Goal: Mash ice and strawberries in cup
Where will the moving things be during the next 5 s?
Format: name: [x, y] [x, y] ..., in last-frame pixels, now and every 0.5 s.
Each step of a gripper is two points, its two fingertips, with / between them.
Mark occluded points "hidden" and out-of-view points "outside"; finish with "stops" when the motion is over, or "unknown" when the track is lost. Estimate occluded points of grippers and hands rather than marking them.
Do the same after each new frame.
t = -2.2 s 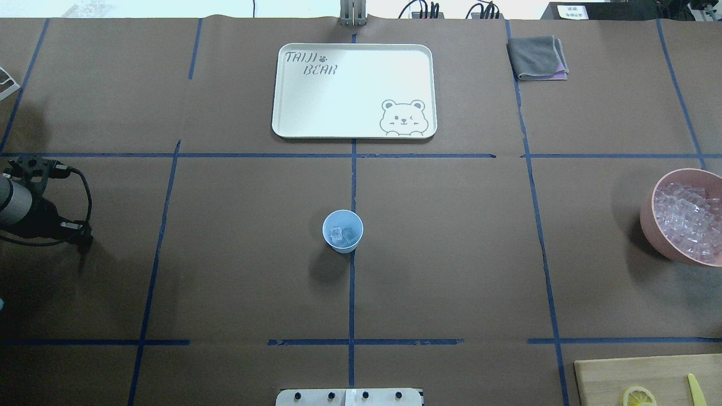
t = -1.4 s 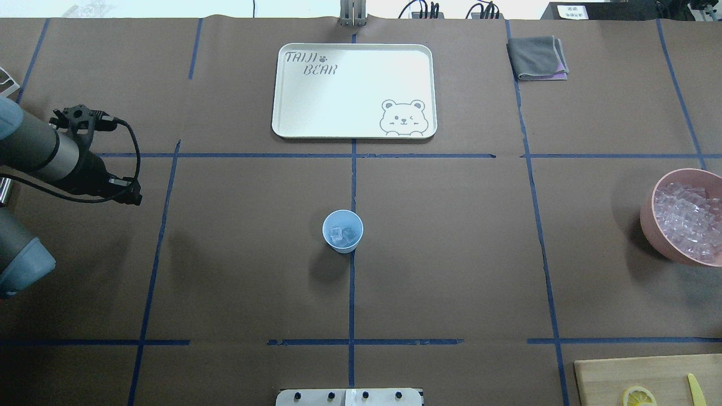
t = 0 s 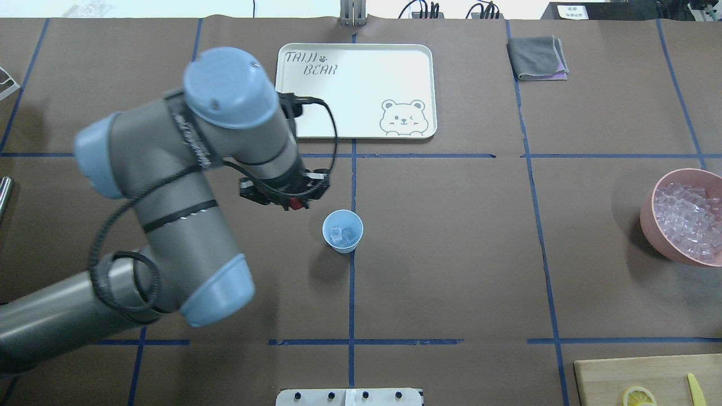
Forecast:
red strawberry: [296, 202] [339, 217] [347, 227] [351, 234] stops
robot's left gripper: [300, 204]/[317, 202] [333, 212]/[350, 210] [322, 214]/[358, 209] [275, 211]/[325, 211] [147, 163]/[197, 170] outside/[38, 121] outside outside outside/[0, 180] outside/[11, 194] outside/[5, 201]

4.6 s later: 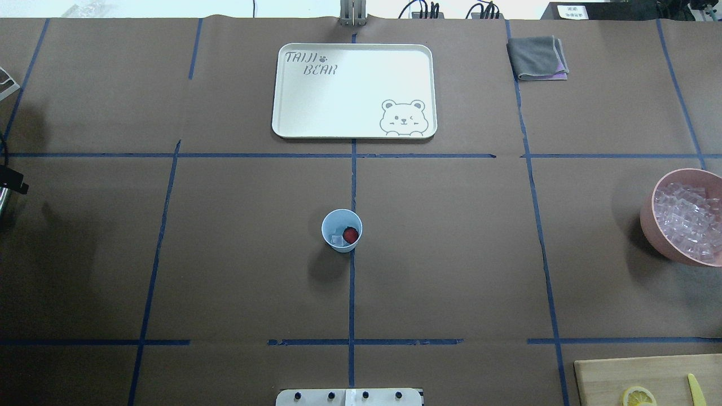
steel muddler with black tip: [1, 203] [1, 203] [2, 202] [22, 174] [43, 146] [75, 108] [149, 68] [228, 78] [288, 128] [329, 172] [336, 207]
robot's left gripper: outside/[10, 196] outside/[5, 202] outside/[2, 203] outside [10, 158]/[22, 161] [74, 73]/[84, 78] [145, 21]/[153, 29] [251, 31]/[258, 41] [316, 78]/[322, 93] [326, 134]/[331, 149] [334, 173]/[340, 187]

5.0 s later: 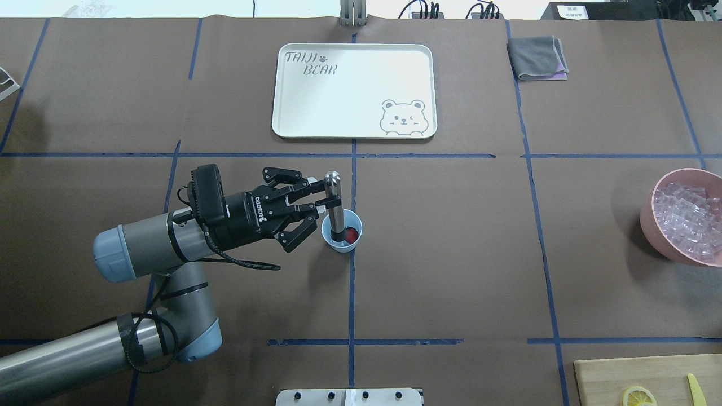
steel muddler with black tip: [336, 208] [337, 211] [337, 203] [336, 187] [333, 173] [317, 166] [266, 177] [163, 169] [73, 158] [26, 168] [6, 190]
robot's left gripper: [334, 173]/[340, 187] [335, 180]/[341, 194] [337, 183]/[343, 196] [337, 165]/[343, 179] [333, 130]/[341, 142] [321, 123]/[331, 134] [277, 136]/[288, 147] [171, 126]/[184, 136] [53, 106]/[71, 110] outside/[15, 145] outside/[11, 170]

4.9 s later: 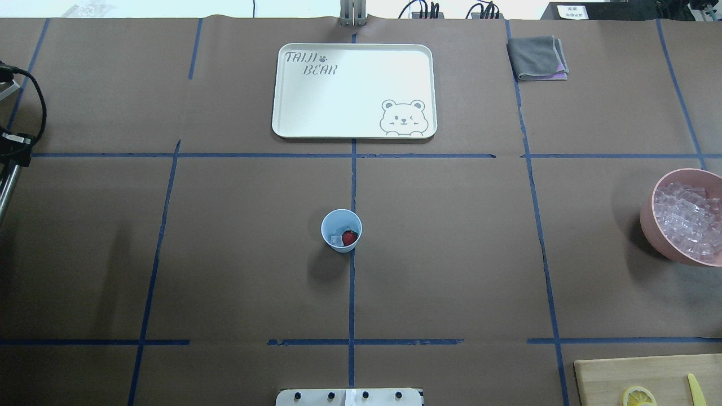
steel muddler with black tip: [7, 188] [6, 195] [5, 202] [3, 208] stops
robot's left gripper: outside/[11, 165] outside/[4, 185] outside/[0, 193] outside/[1, 195] outside/[2, 196] outside/[10, 195] outside outside outside outside outside

